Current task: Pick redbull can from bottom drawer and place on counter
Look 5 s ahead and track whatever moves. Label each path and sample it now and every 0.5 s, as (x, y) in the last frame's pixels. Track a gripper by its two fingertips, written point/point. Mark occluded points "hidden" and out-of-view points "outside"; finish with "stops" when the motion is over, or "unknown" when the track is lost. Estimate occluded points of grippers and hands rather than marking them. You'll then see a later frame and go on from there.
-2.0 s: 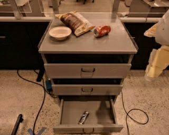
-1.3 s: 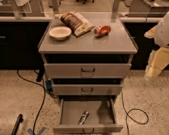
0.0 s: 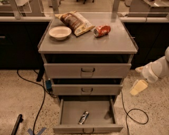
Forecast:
robot gripper with yellow fingers: (132, 94)/(136, 70) (132, 95)/(135, 71) (125, 100)/(131, 80) (116, 105)/(128, 91) (112, 107)/(127, 97) (107, 109)/(125, 105) (102, 113)/(119, 114) (95, 114)/(112, 118) (90, 115)/(108, 120) (87, 113)/(103, 119) (83, 112)/(99, 118)

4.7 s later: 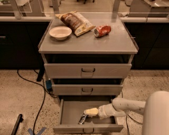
robot gripper with yellow fingers: (85, 112)/(101, 118) (81, 112)/(98, 118) (79, 113)/(96, 117) (77, 113)/(95, 117) (75, 114)/(93, 117) (76, 113)/(93, 117) (76, 113)/(94, 117) (76, 114)/(93, 118) (74, 115)/(91, 119) stops

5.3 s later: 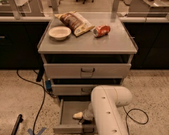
silver and blue Red Bull can: (84, 118) (84, 118) (83, 118) (83, 118) (82, 117) (82, 117) (83, 116) (84, 112) (86, 108) (86, 105) (84, 102)
robot gripper with yellow fingers: (73, 116)/(90, 119) (74, 116)/(90, 119) (76, 117)/(88, 119) (78, 118)/(86, 119) (79, 118)/(84, 118) (79, 118)/(85, 118) (80, 117)/(86, 117) (82, 113)/(87, 113) (83, 109)/(88, 109) (83, 105)/(88, 105) (81, 103)/(87, 103)

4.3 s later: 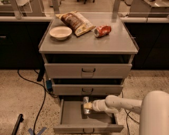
silver and blue Red Bull can: (87, 105) (85, 103) (83, 101) (81, 97) (79, 90) (76, 82) (73, 74) (71, 66) (73, 61) (78, 53) (81, 46)
robot gripper with yellow fingers: (84, 106)/(89, 106) (82, 104)/(87, 104) (80, 102)/(85, 101) (78, 99)/(84, 97) (76, 92)/(82, 90) (73, 86)/(80, 82) (70, 78)/(78, 74) (67, 71)/(75, 66) (69, 65)/(77, 61) (74, 57)/(82, 53) (77, 49)/(85, 46)

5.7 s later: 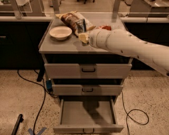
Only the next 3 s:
silver and blue Red Bull can: (83, 32) (85, 33) (85, 34) (84, 36) (83, 38) stops
robot gripper with yellow fingers: (79, 37)/(86, 34) (82, 37)/(89, 34) (82, 38)/(89, 36) (82, 40)/(88, 37) (81, 41)/(87, 39) stops

